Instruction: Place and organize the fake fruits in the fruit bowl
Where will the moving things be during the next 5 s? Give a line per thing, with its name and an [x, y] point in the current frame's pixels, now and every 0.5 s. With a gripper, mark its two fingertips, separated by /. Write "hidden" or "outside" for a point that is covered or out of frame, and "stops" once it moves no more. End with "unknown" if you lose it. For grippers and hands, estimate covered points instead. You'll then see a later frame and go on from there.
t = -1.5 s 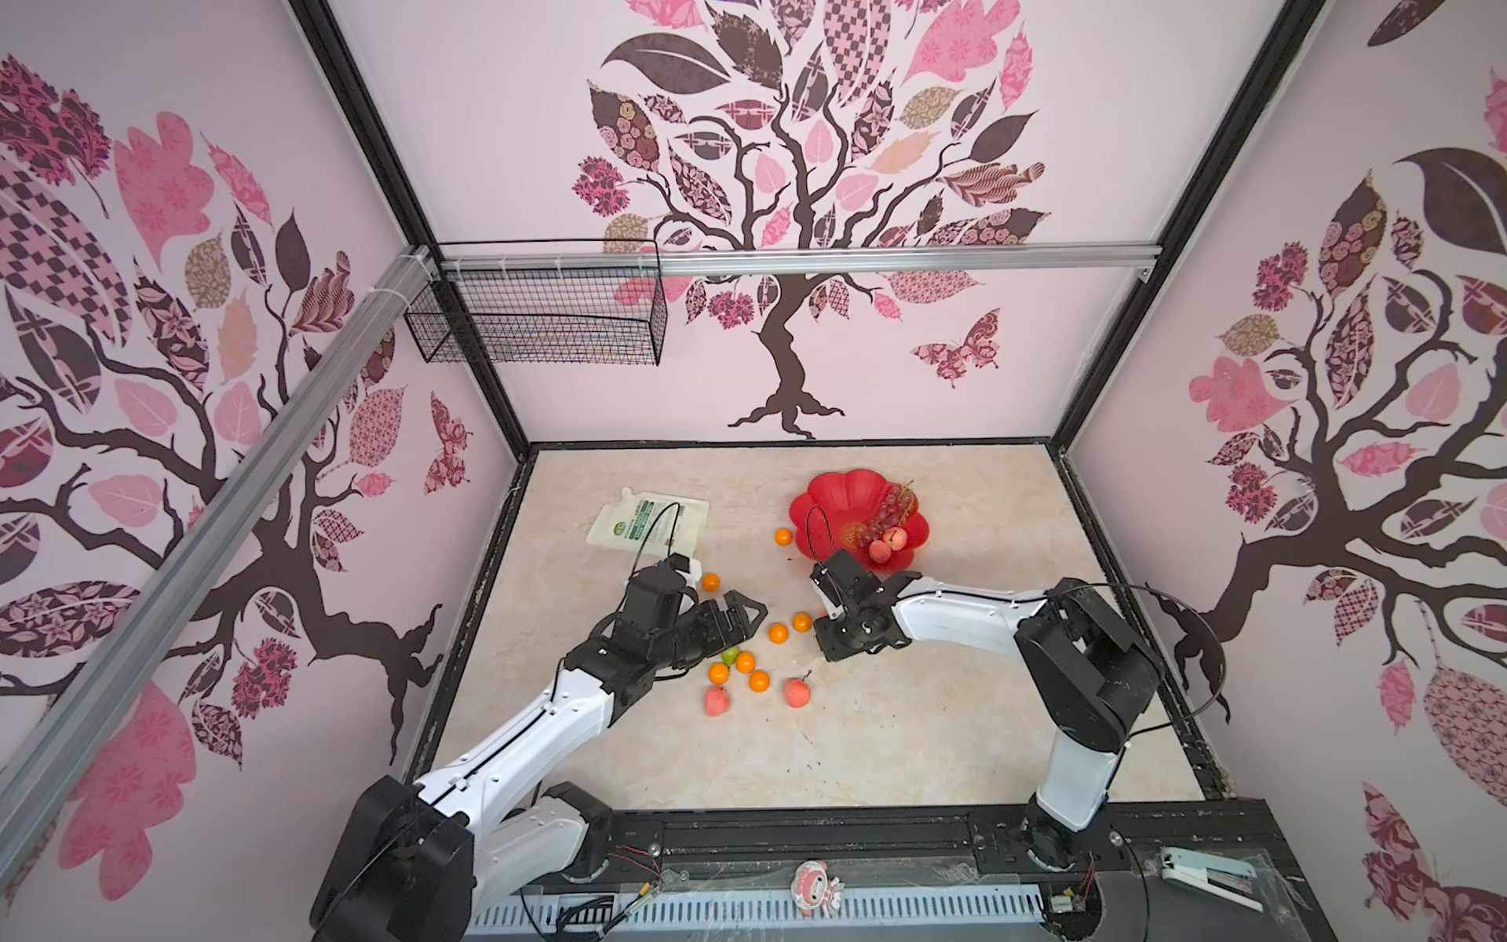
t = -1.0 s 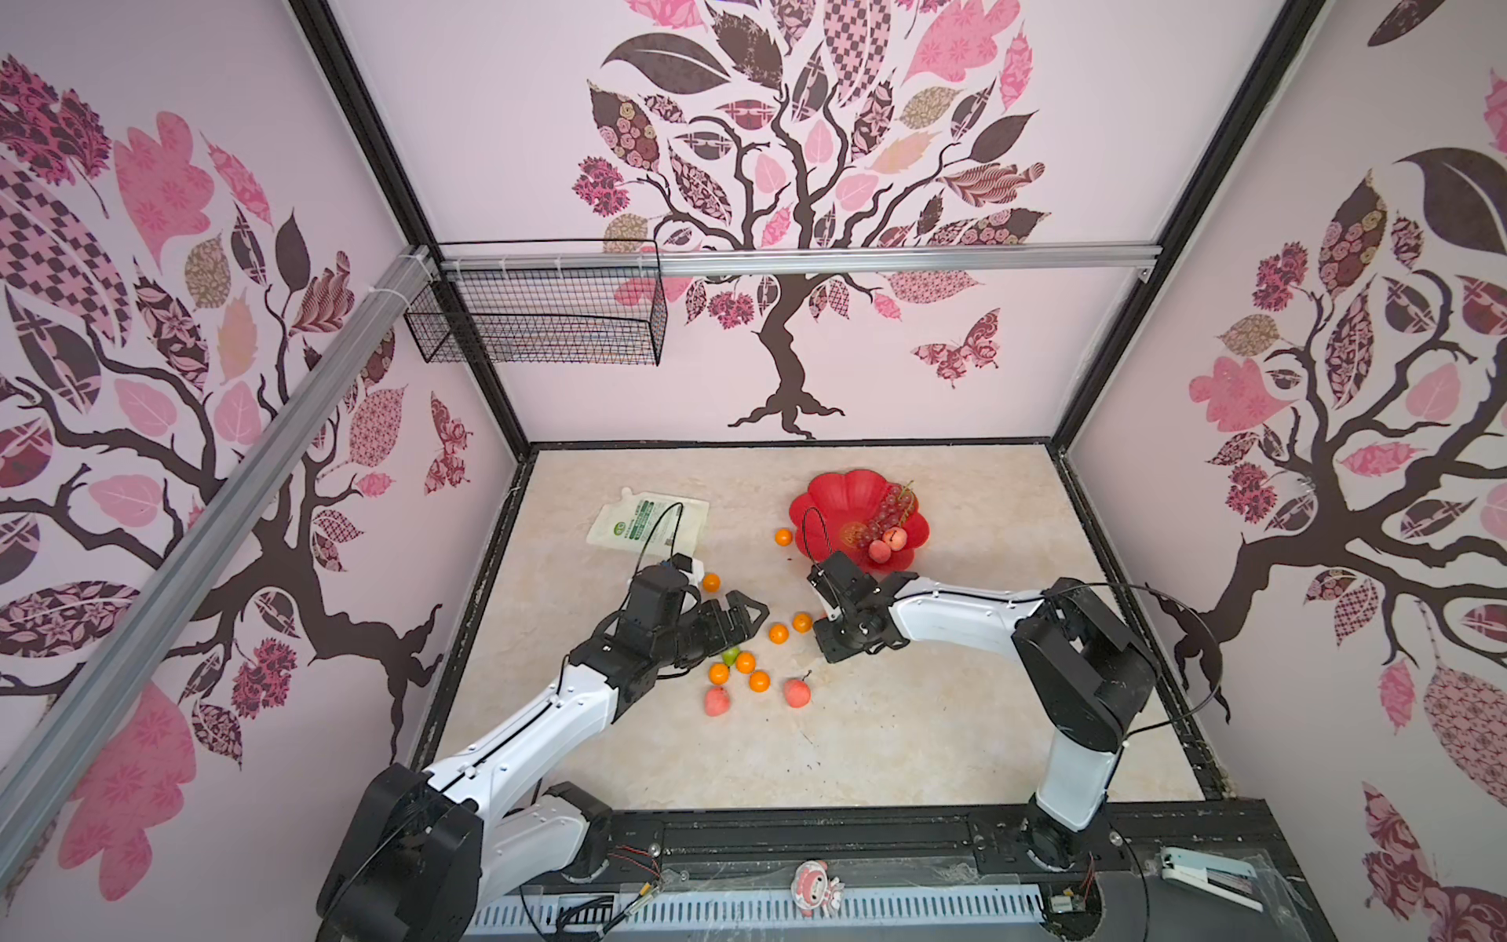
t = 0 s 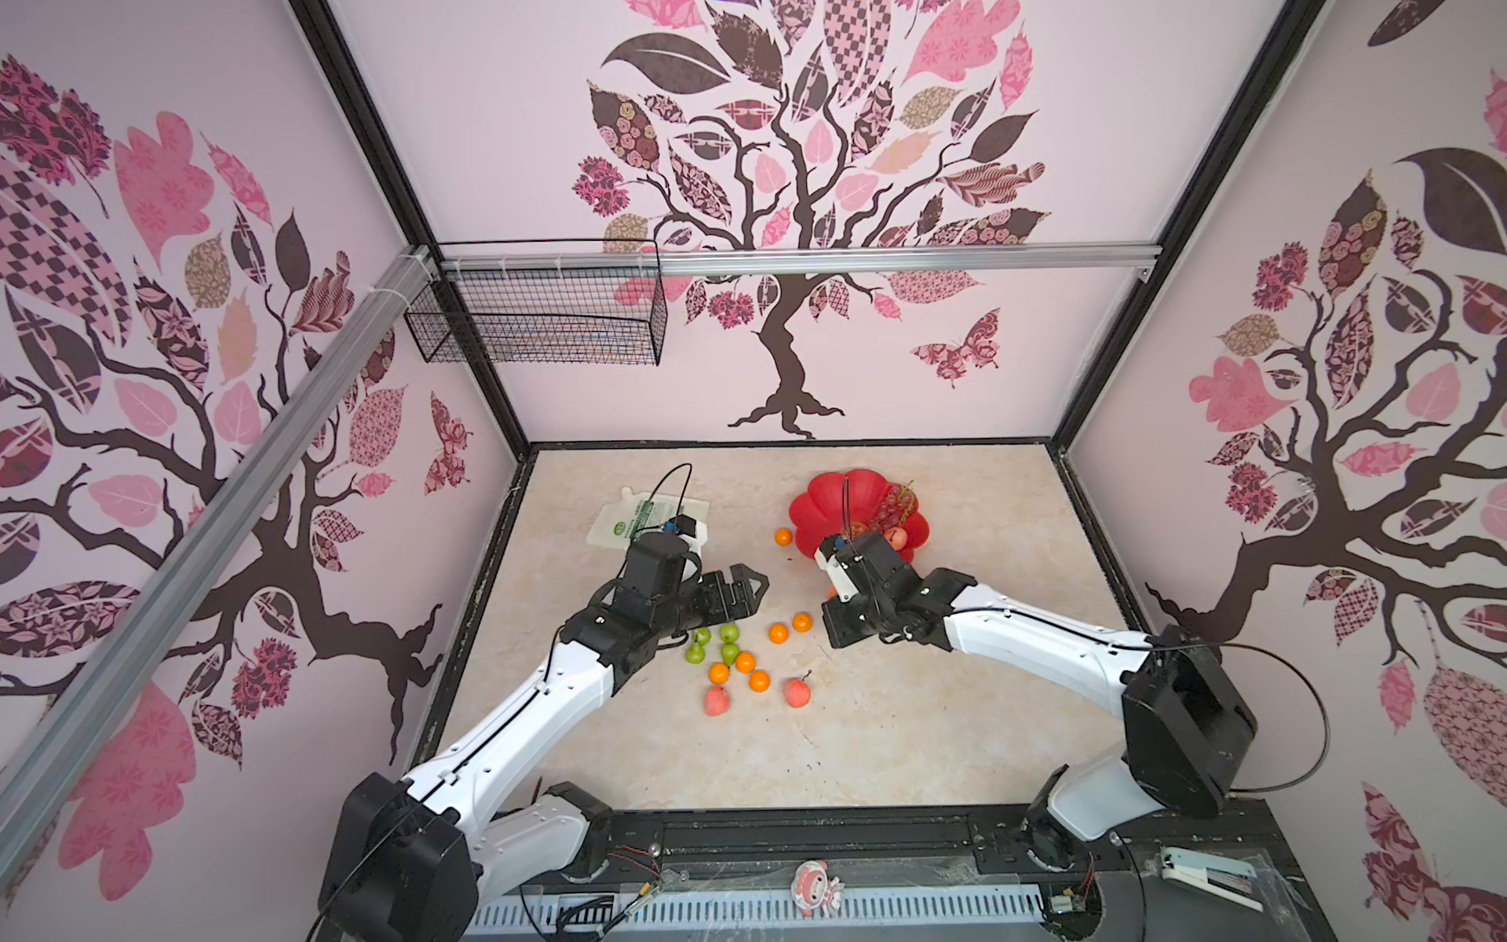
robot's left gripper: [719, 595]/[767, 583] [749, 548]/[796, 533] [802, 537]/[848, 522] [804, 544]/[849, 528] [805, 551]/[849, 536] [806, 552]/[850, 536] [777, 549]/[826, 537] [726, 626]/[775, 612] [680, 652]/[719, 622] stops
robot's right gripper: [825, 621]/[825, 621] [865, 582]/[865, 582] [884, 541]/[884, 541] [881, 549]/[881, 549] [875, 552]/[878, 554] [876, 548]/[888, 554] [877, 543]/[892, 547] [846, 615]/[863, 613] [796, 663]/[824, 657] [784, 688]/[812, 677] [785, 692]/[811, 679]

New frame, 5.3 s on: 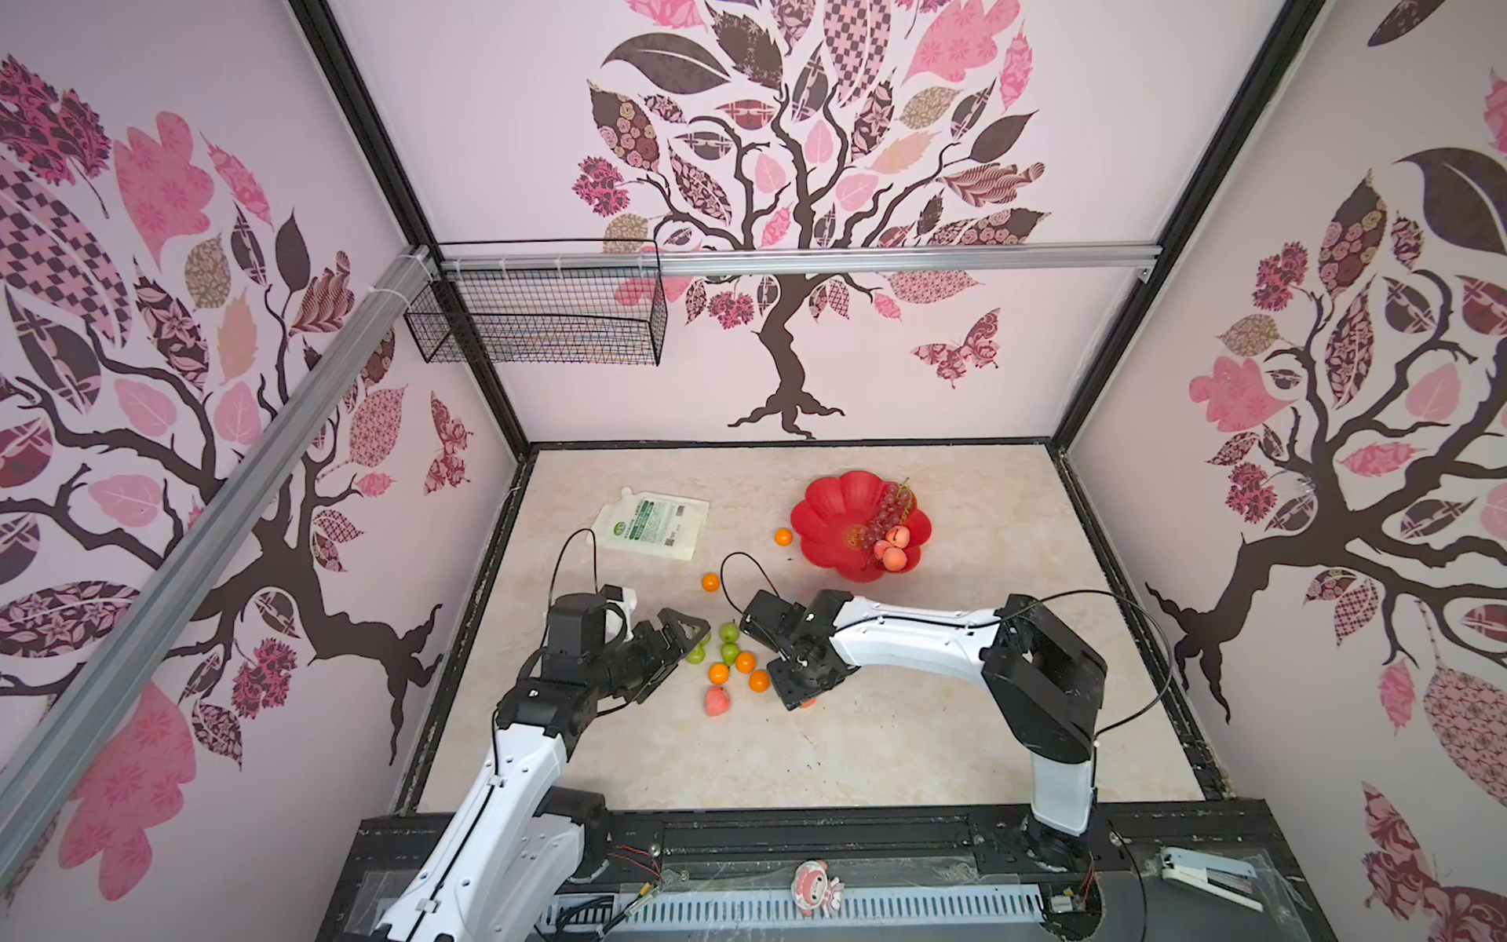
pink peach: [803, 692] hidden hidden hidden hidden hidden hidden hidden hidden [863, 559] [862, 556]
robot's left gripper: [676, 662]/[708, 627] [676, 662]/[707, 627] [673, 664]/[708, 632] [696, 647]/[738, 624] [737, 618]/[783, 601] [747, 564]/[790, 545] [750, 551]/[789, 529] stops
robot's right gripper: [788, 696]/[813, 683] [793, 700]/[816, 687] [793, 699]/[813, 688] [806, 679]/[825, 671] [856, 608]/[875, 607] [843, 549]/[862, 548] [842, 554]/[860, 552] [851, 556]/[870, 552] [852, 559]/[875, 553] [850, 557]/[875, 551] [848, 534]/[878, 528]

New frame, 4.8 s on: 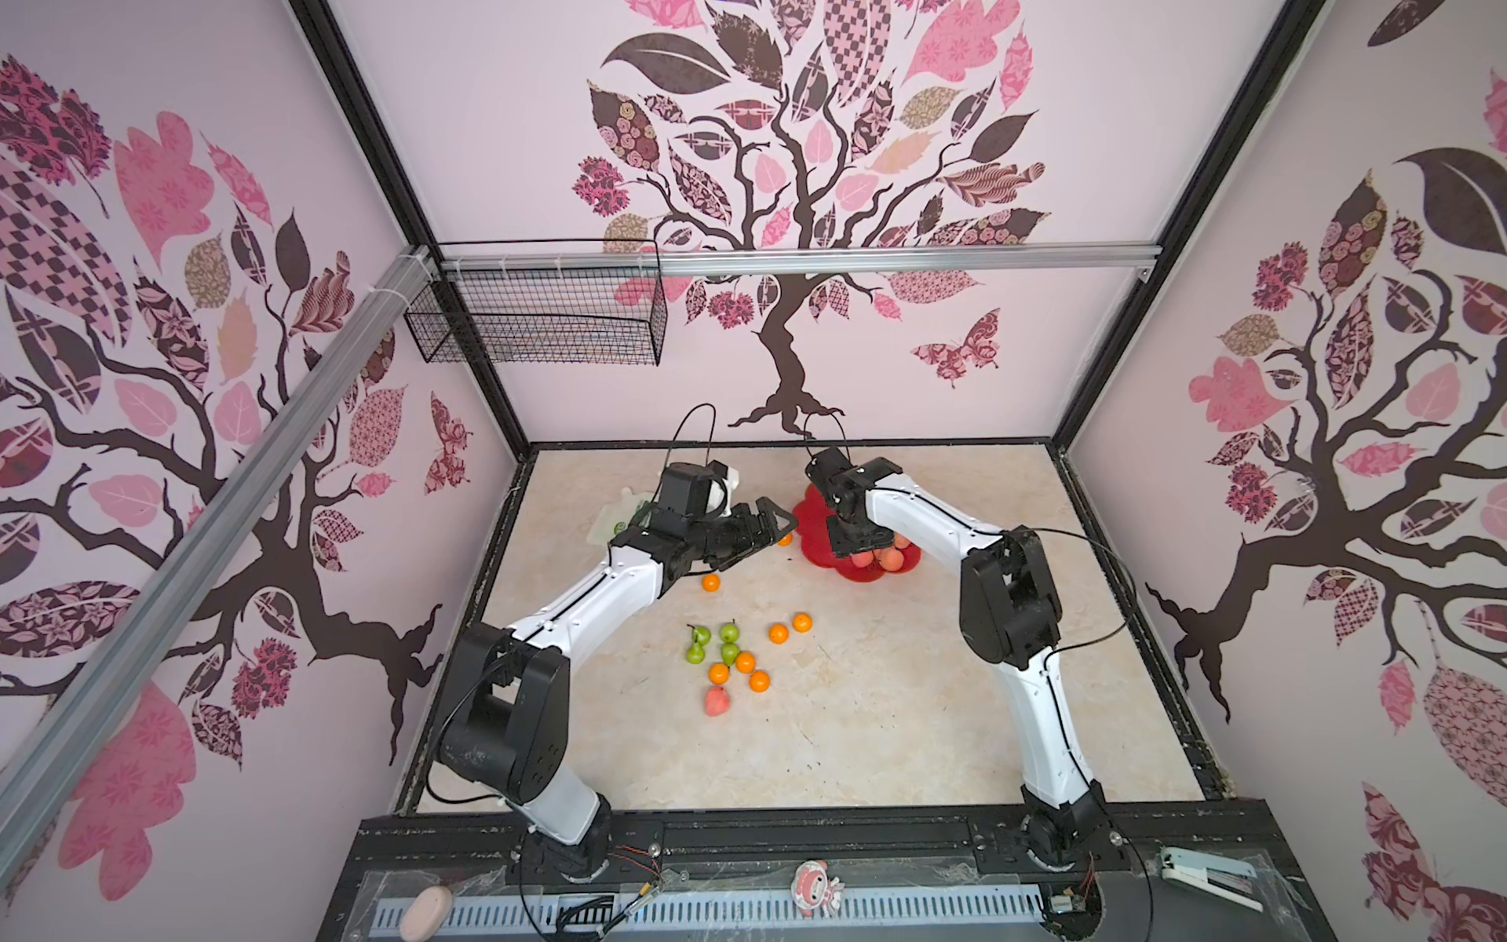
robot's left gripper: [758, 543]/[795, 521] [730, 559]/[771, 537] [659, 634]/[705, 605] [609, 679]/[647, 633] [602, 693]/[636, 643] [603, 693]/[636, 642] [602, 692]/[636, 642] [602, 692]/[635, 641] [605, 690]/[638, 640] [630, 675]/[664, 632] [692, 648]/[732, 617]
robot's right gripper: [849, 548]/[876, 542] [848, 536]/[879, 531] [776, 605]/[806, 594] [726, 668]/[758, 654] [697, 698]/[731, 682] [697, 709]/[729, 691] [696, 708]/[727, 690] [701, 710]/[728, 693] [704, 709]/[726, 695] [726, 698]/[748, 687] [808, 600]/[830, 597]

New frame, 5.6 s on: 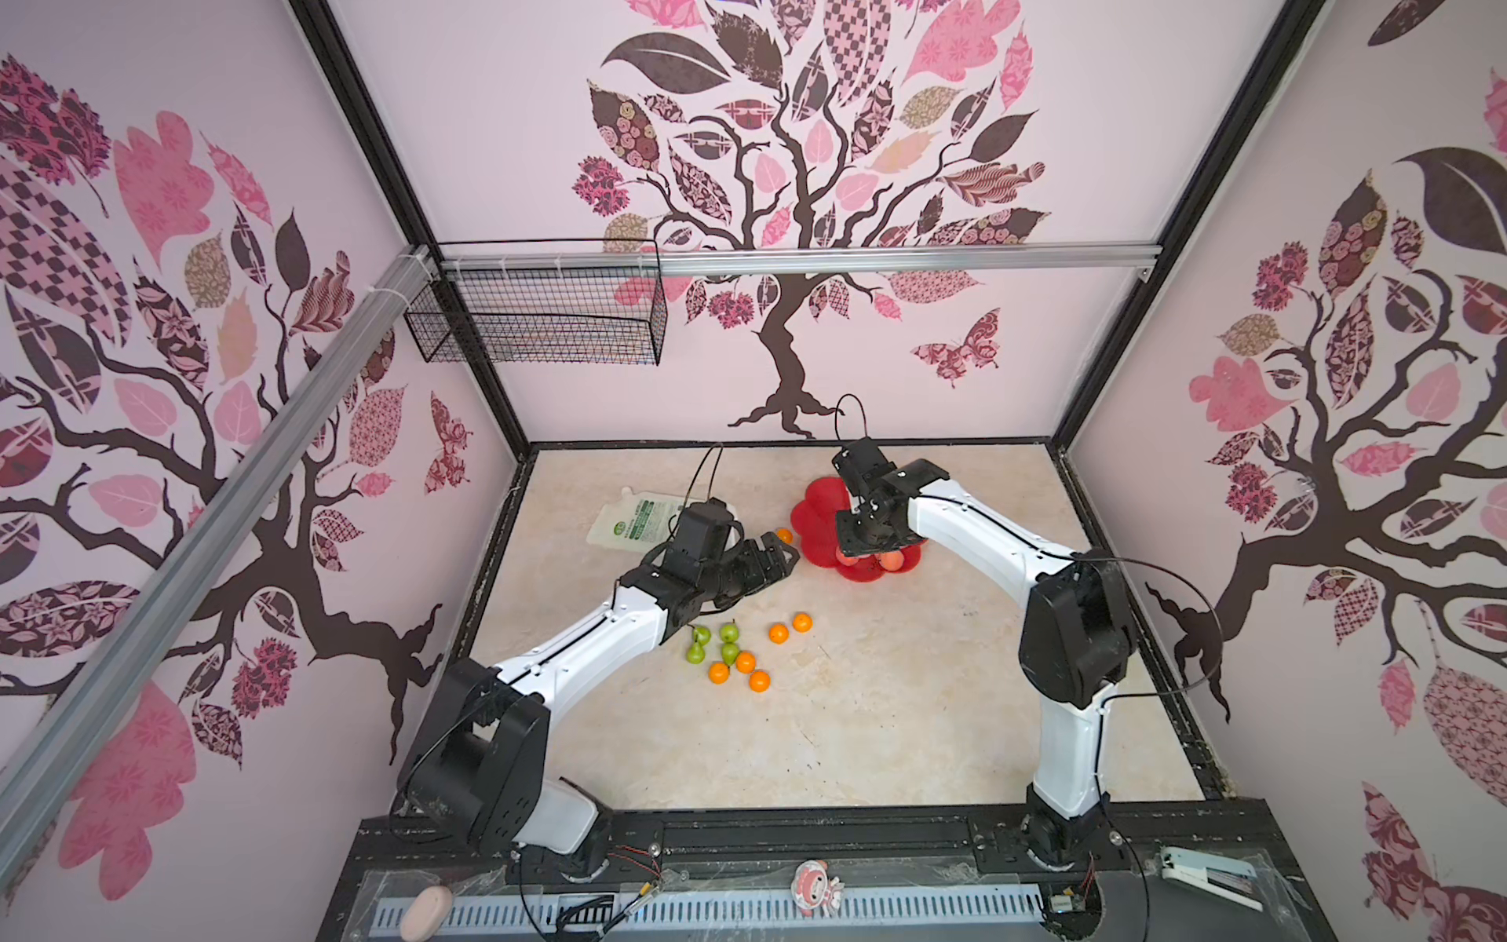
robot's left gripper: [755, 579]/[796, 555] [753, 574]/[792, 549] [755, 573]/[793, 548] [755, 573]/[793, 548] [752, 576]/[791, 552] [729, 574]/[775, 555] [678, 604]/[726, 580] [614, 631]/[653, 592] [587, 650]/[614, 602] stops
robot's right gripper: [848, 546]/[869, 543] [851, 555]/[871, 551] [852, 560]/[874, 555] [851, 561]/[876, 556] [849, 560]/[876, 554] [846, 546]/[875, 542] [790, 585]/[819, 579] [707, 610]/[735, 602] [668, 632]/[693, 620] [680, 630]/[697, 620] [682, 628]/[696, 620]

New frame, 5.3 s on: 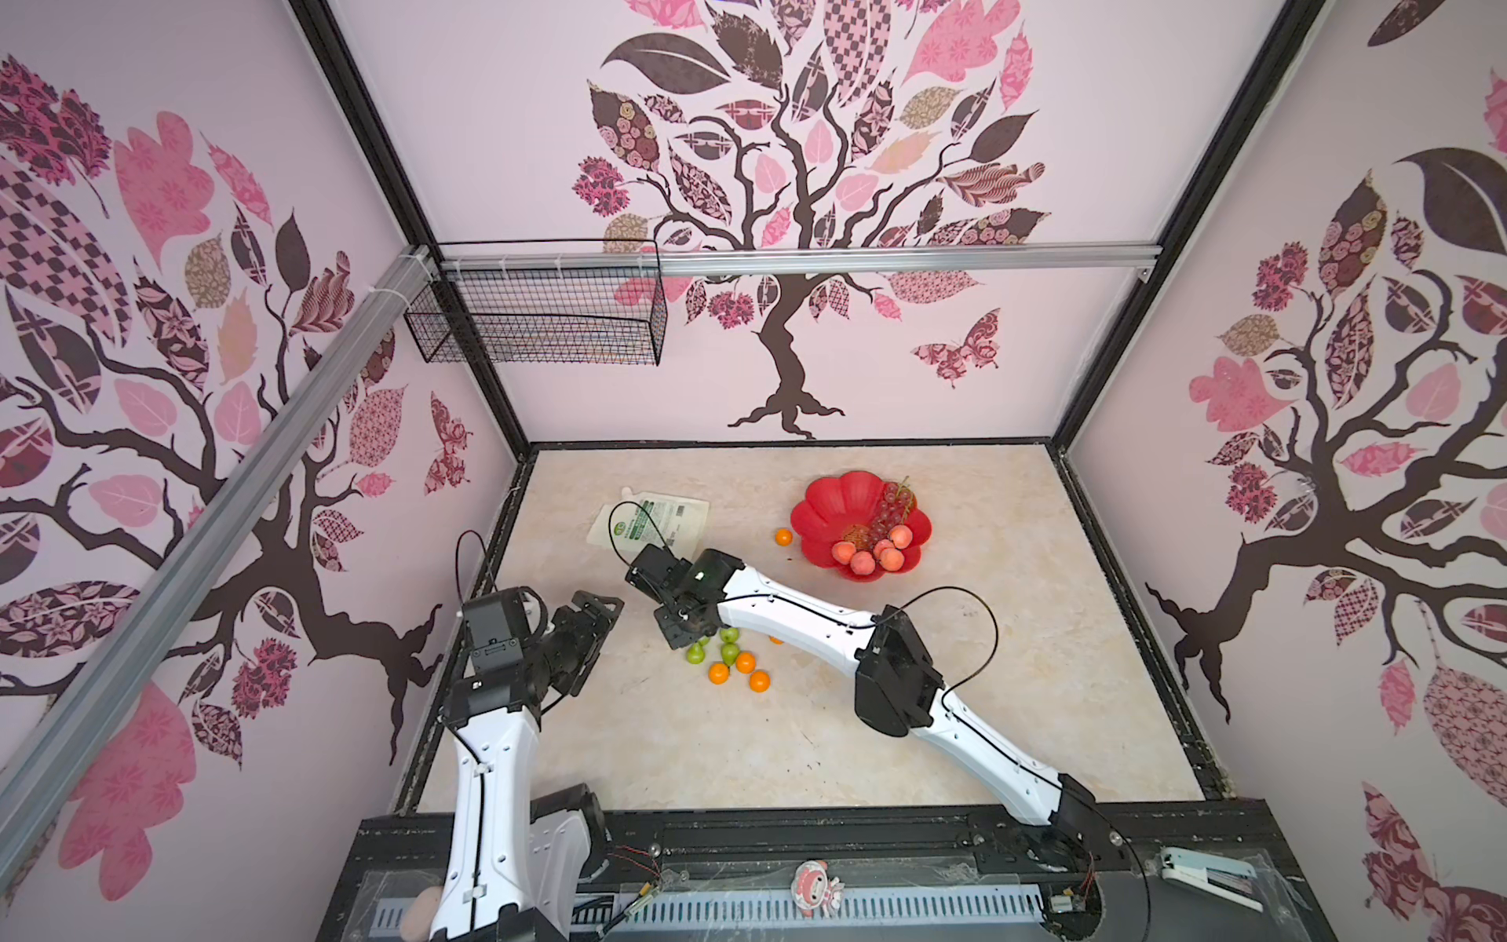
small green pear: [699, 638] [702, 643] [711, 645] hidden [817, 581] [884, 520] [859, 511] [855, 515] [857, 520] stops
robot's left gripper: [597, 651]/[621, 603] [598, 650]/[622, 602] [614, 645]/[644, 604] [636, 618]/[670, 587] [692, 601]/[734, 578] [738, 527]/[783, 508] [758, 503]/[804, 488] [767, 507]/[811, 492] stops
robot's right gripper: [684, 627]/[693, 622] [689, 627]/[691, 625] [706, 625]/[706, 625] [744, 578]/[744, 578] [827, 557]/[827, 557] [891, 501]/[891, 501] [863, 493]/[863, 493] [855, 498]/[855, 498] [860, 503]/[860, 503] stops

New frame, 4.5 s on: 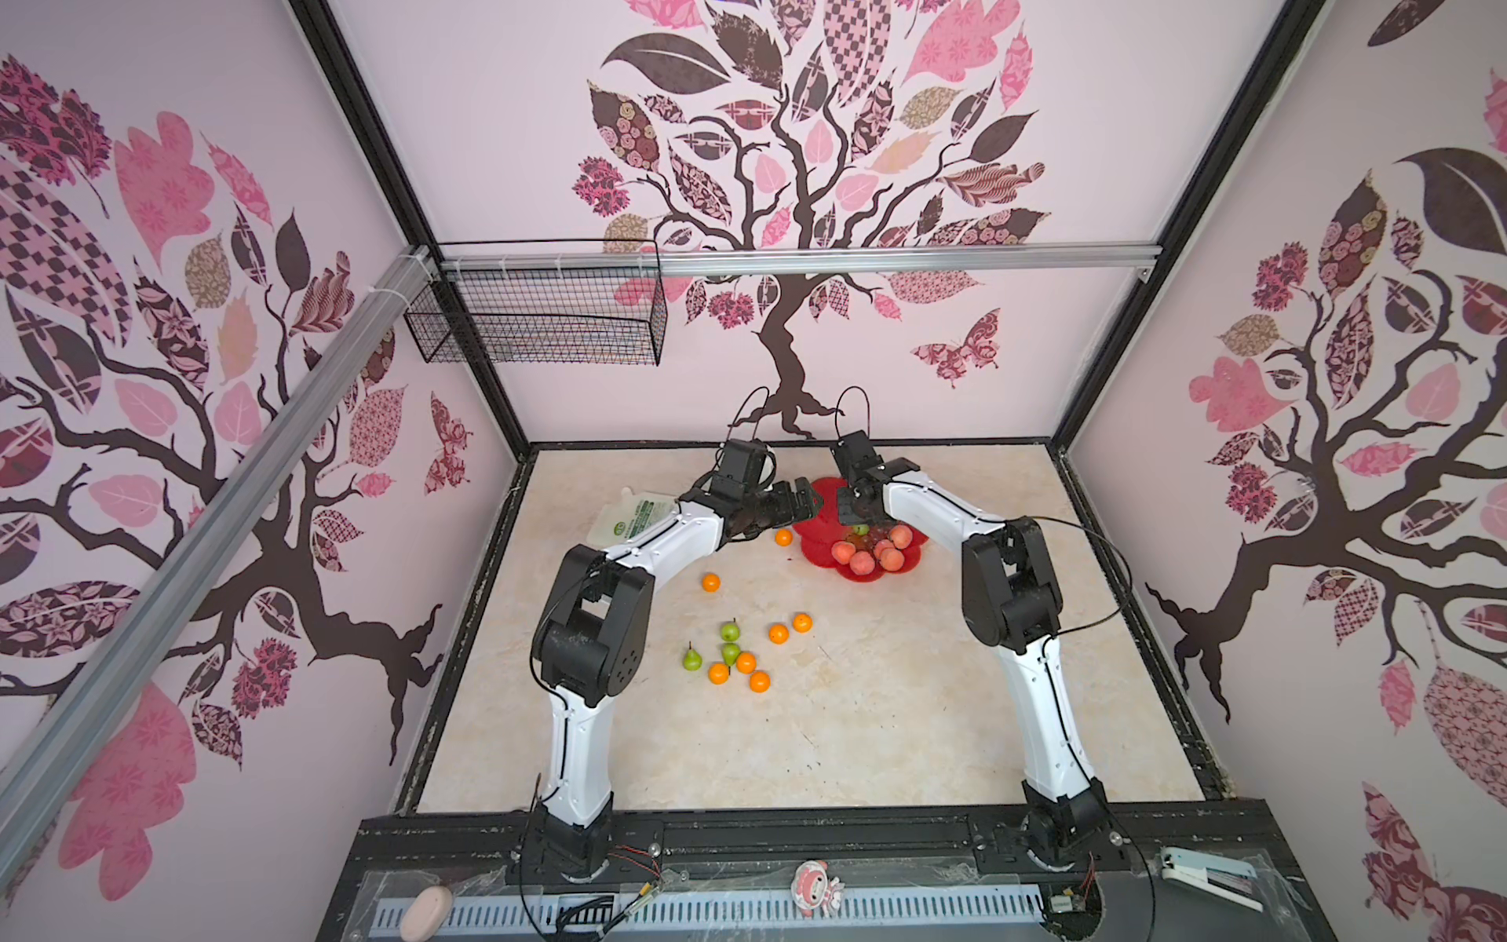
small green pear: [692, 659] [692, 659] [692, 659] [692, 659] [692, 659] [692, 659] [693, 660] [694, 661] [696, 659] [722, 636] [768, 603]
robot's left gripper: [775, 514]/[818, 498] [774, 510]/[818, 494] [743, 520]/[792, 503] [664, 606]/[717, 580] [611, 655]/[655, 613] [603, 665]/[638, 616] [607, 665]/[640, 617] [606, 665]/[640, 617] [608, 664]/[643, 617] [624, 638]/[664, 600] [670, 615]/[715, 586]
robot's right gripper: [864, 509]/[864, 509] [857, 504]/[869, 504] [867, 477]/[883, 478] [789, 563]/[805, 561] [709, 622]/[724, 618] [677, 634]/[692, 630] [679, 643]/[693, 639] [687, 646]/[690, 646] [689, 645]/[689, 645] [704, 620]/[704, 620] [788, 581]/[788, 581]

